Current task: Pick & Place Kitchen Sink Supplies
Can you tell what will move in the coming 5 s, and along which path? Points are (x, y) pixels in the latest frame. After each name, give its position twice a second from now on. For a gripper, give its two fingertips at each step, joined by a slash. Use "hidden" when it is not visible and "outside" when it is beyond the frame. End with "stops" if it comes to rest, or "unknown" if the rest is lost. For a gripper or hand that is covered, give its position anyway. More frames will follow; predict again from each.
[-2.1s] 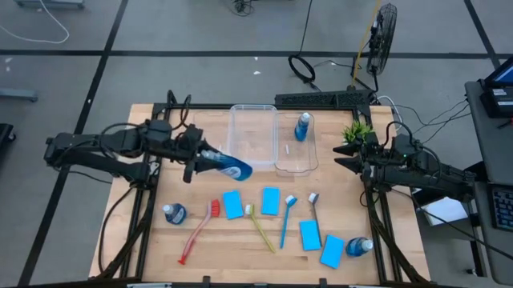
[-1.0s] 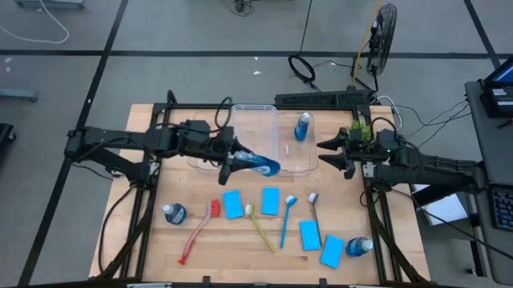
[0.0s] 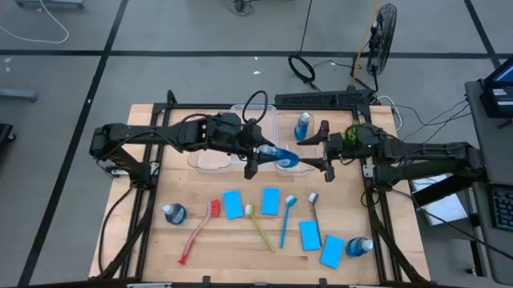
blue dish soap bottle: (281, 155) (281, 155) (281, 157) (283, 160) (283, 160) (283, 163) (285, 167) (286, 166) (289, 156) (300, 139) (304, 142)
robot's left gripper: (277, 148)/(278, 158) (277, 148)/(278, 158) (277, 149)/(278, 159) (280, 154)/(280, 164) (281, 154)/(281, 164) (280, 155)/(281, 165) (283, 159)/(283, 168) (284, 155)/(285, 169) (273, 137)/(275, 156) (263, 139)/(266, 157) (262, 139)/(265, 158)
robot's right gripper: (298, 159)/(297, 145) (289, 164)/(288, 144) (282, 166)/(282, 147) (281, 168)/(280, 150) (280, 168)/(279, 154) (280, 167)/(279, 155) (281, 168)/(280, 164) (282, 168)/(281, 164) (286, 152)/(287, 148) (298, 136)/(300, 133) (303, 140)/(305, 137)

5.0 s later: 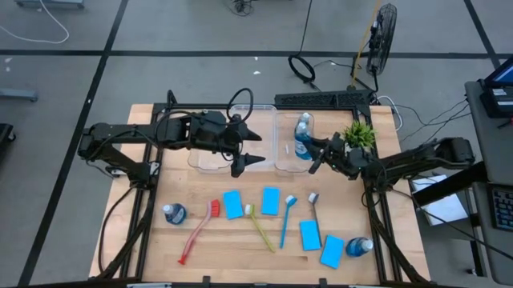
blue dish soap bottle: (304, 142) (303, 143) (302, 144) (302, 144) (302, 143) (302, 144) (300, 146) (300, 149) stops

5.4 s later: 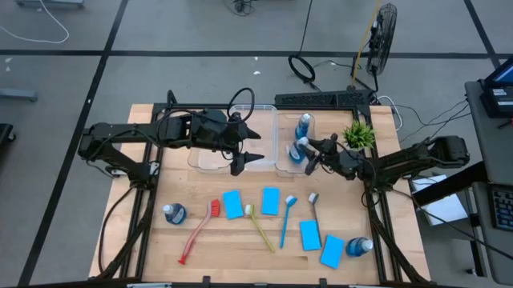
blue dish soap bottle: (298, 151) (293, 137) (290, 134) stops
robot's left gripper: (262, 137)/(264, 155) (262, 137)/(264, 156) (262, 137)/(264, 156) (262, 137)/(264, 155) (262, 137)/(264, 156) (262, 137)/(264, 155) (262, 137)/(264, 156) (262, 137)/(264, 155) (262, 137)/(264, 156) (262, 139)/(264, 158) (270, 151)/(270, 172)
robot's right gripper: (299, 143)/(303, 139) (293, 132)/(297, 127) (287, 127)/(292, 122) (285, 125)/(289, 120) (283, 125)/(287, 120) (283, 125)/(288, 119) (283, 122)/(289, 115) (296, 115)/(302, 107) (317, 149)/(319, 139) (336, 168)/(334, 158) (331, 171)/(331, 163)

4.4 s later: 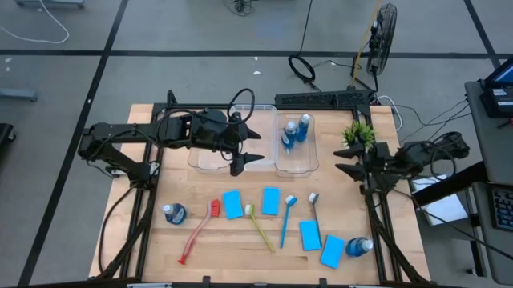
robot's left gripper: (262, 138)/(264, 157) (265, 147)/(266, 168) (288, 172)/(287, 193) (282, 175)/(285, 193) (278, 177)/(282, 194) stops
robot's right gripper: (334, 165)/(333, 155) (331, 172)/(331, 164) (331, 170)/(331, 162) (352, 215)/(344, 208) (374, 230)/(363, 225) (369, 232)/(358, 227) (372, 235)/(361, 231) (374, 236)/(362, 232) (381, 237)/(359, 231) (369, 238)/(348, 229) (384, 245)/(361, 239)

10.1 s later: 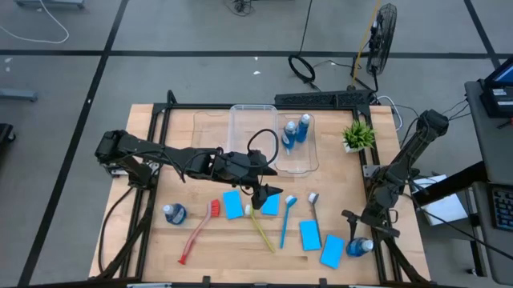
blue dish soap bottle: (358, 246) (358, 246) (358, 246) (358, 246) (358, 246) (357, 248) (359, 249) (354, 243) (332, 216) (322, 172) (328, 147)
robot's left gripper: (278, 173)/(283, 190) (278, 173)/(283, 190) (278, 173)/(283, 190) (278, 173)/(283, 190) (278, 173)/(283, 190) (278, 173)/(283, 190) (278, 173)/(283, 190) (278, 171)/(282, 188) (275, 169)/(279, 186) (268, 163)/(271, 180) (261, 153)/(264, 171)
robot's right gripper: (373, 254)/(353, 245) (372, 254)/(352, 245) (371, 255)/(352, 246) (371, 256)/(352, 247) (367, 255)/(354, 248) (366, 254)/(356, 250) (371, 255)/(360, 251) (370, 250)/(358, 244) (342, 222)/(334, 212) (325, 178)/(325, 167) (327, 147)/(333, 139)

